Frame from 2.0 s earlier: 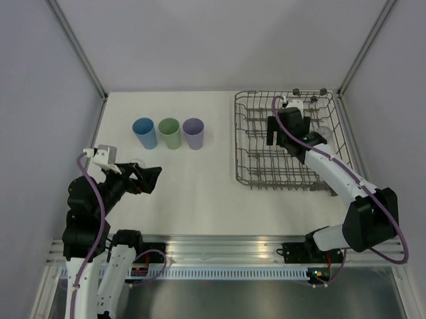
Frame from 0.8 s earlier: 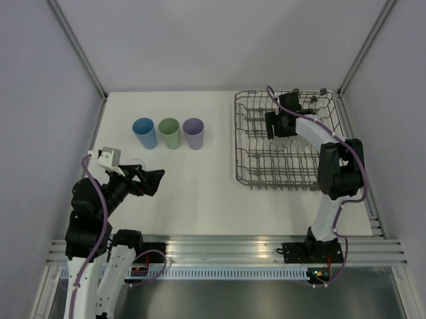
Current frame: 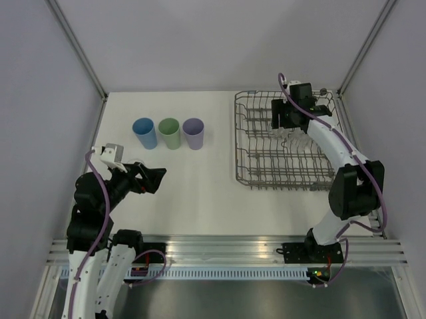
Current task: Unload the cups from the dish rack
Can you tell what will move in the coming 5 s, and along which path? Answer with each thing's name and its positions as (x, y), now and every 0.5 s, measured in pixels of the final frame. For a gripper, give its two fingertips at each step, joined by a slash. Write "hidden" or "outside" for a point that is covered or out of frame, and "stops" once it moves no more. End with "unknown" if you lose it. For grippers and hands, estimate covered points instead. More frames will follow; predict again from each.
clear plastic cup: (279, 129) (262, 132) (245, 139) (230, 145) (227, 146) (201, 142) (172, 157) (163, 165) (163, 171) stops
robot's left gripper: (144, 164)/(164, 168) (166, 149)/(178, 154) (202, 146)/(204, 154) (219, 147)/(219, 154) (224, 150)/(224, 150) (205, 145)/(205, 145) (181, 158)/(181, 158) (173, 164)/(173, 164) (174, 172)/(174, 172) stops
robot's right gripper: (273, 124)/(290, 123) (255, 123)/(268, 121) (243, 140)/(243, 132) (233, 147)/(231, 139) (229, 150)/(230, 141) (237, 145)/(250, 133) (248, 151)/(267, 141) (253, 154)/(272, 144) (256, 156)/(275, 144) stops

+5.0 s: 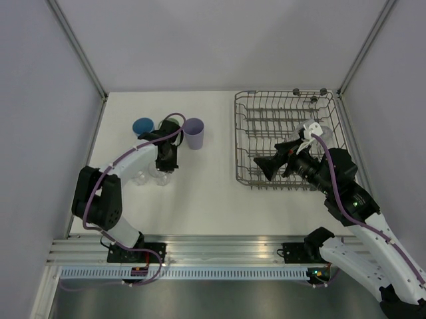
clear plastic cup: (301, 138) (301, 138) (301, 138) hidden (301, 138) (301, 138) (301, 137) (297, 131) (275, 122) (244, 135) (225, 150)
robot's left gripper: (170, 172)/(170, 172) (164, 173)/(173, 173) (156, 161)/(179, 159) (130, 155)/(155, 155) (142, 166)/(166, 166) (147, 165)/(170, 167) (147, 165)/(170, 167) (148, 165)/(171, 167) (178, 155)/(193, 158) (207, 153)/(211, 157) (218, 154)/(218, 158)
robot's right gripper: (255, 158)/(274, 145) (255, 158)/(274, 145) (256, 148)/(279, 142) (289, 130)/(314, 134) (297, 130)/(319, 133) (291, 131)/(312, 133) (294, 134)/(310, 135) (299, 125)/(316, 126) (273, 120)/(286, 119) (249, 135)/(253, 129) (235, 151)/(236, 141)

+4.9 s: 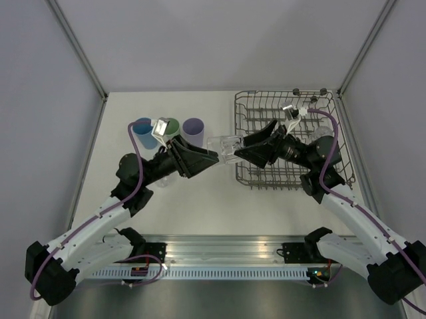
clear plastic cup: (225, 150) (224, 150) (217, 149) (191, 160) (183, 167) (182, 170) stops
robot's left gripper: (217, 153)/(218, 158) (218, 157)/(218, 157) (212, 153)/(212, 153) (195, 163)/(195, 163) (193, 168)/(193, 168) (193, 174)/(193, 174) (192, 177)/(192, 177) (191, 177)/(191, 177) (190, 176)/(191, 176) (185, 172)/(197, 177) (174, 154)/(197, 161)
robot's right gripper: (236, 150)/(237, 141) (234, 149)/(236, 141) (240, 144)/(254, 136) (258, 152)/(279, 146) (261, 152)/(284, 147) (262, 152)/(284, 146) (262, 153)/(284, 146) (262, 153)/(284, 146) (261, 154)/(283, 146) (261, 154)/(283, 146) (271, 145)/(296, 145)

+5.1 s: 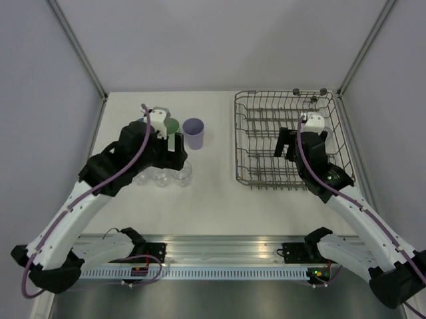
clear plastic cup: (322, 138) hidden (322, 138) (322, 138) (321, 137) (311, 127) (301, 118) (274, 122) (246, 139) (229, 148) (224, 150)
robot's left gripper: (161, 150)/(186, 155) (136, 167)/(162, 168) (140, 168)/(165, 170) (144, 169)/(168, 171) (146, 169)/(169, 172) (147, 169)/(171, 172) (148, 169)/(172, 172) (157, 165)/(179, 170) (200, 158)/(212, 164) (218, 155)/(219, 159) (222, 159)/(222, 159)
robot's right gripper: (279, 141)/(305, 143) (303, 126)/(328, 132) (308, 125)/(331, 128) (313, 131)/(335, 134) (313, 139)/(330, 140) (315, 137)/(332, 139) (314, 120)/(332, 122) (269, 125)/(284, 124) (241, 147)/(247, 142) (230, 156)/(231, 148) (228, 158)/(228, 150)

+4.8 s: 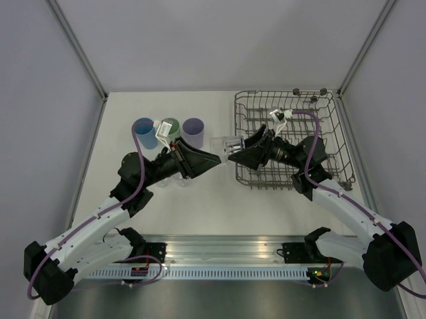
clear plastic cup: (227, 149) (218, 152) (203, 154) (201, 157) (205, 167) (206, 171) stops
robot's left gripper: (219, 157)/(220, 159) (216, 158)/(216, 158) (208, 156)/(208, 156) (210, 162)/(210, 162) (213, 172)/(213, 172) (215, 177)/(215, 177) (213, 178)/(213, 178) (211, 178)/(213, 180) (207, 174)/(218, 181) (199, 150)/(221, 161) (135, 138)/(161, 134)
robot's right gripper: (229, 156)/(229, 148) (231, 154)/(241, 144) (259, 155)/(280, 146) (262, 160)/(283, 151) (264, 161)/(286, 151) (263, 162)/(285, 151) (263, 163)/(284, 152) (262, 164)/(284, 152) (262, 164)/(284, 152) (268, 160)/(291, 151) (289, 153)/(317, 151)

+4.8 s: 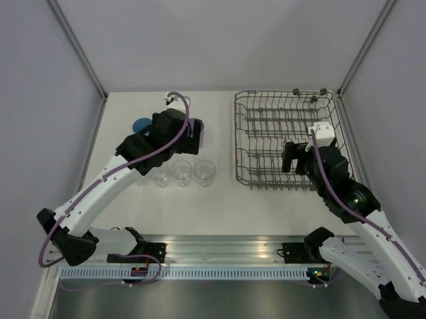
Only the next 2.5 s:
robot's left gripper: (168, 137)/(194, 140) (113, 145)/(139, 138) (102, 169)/(130, 166) (95, 190)/(123, 189) stops
robot's right gripper: (283, 153)/(310, 150) (298, 153)/(326, 152) (309, 160)/(339, 160) (320, 165)/(351, 165) stops

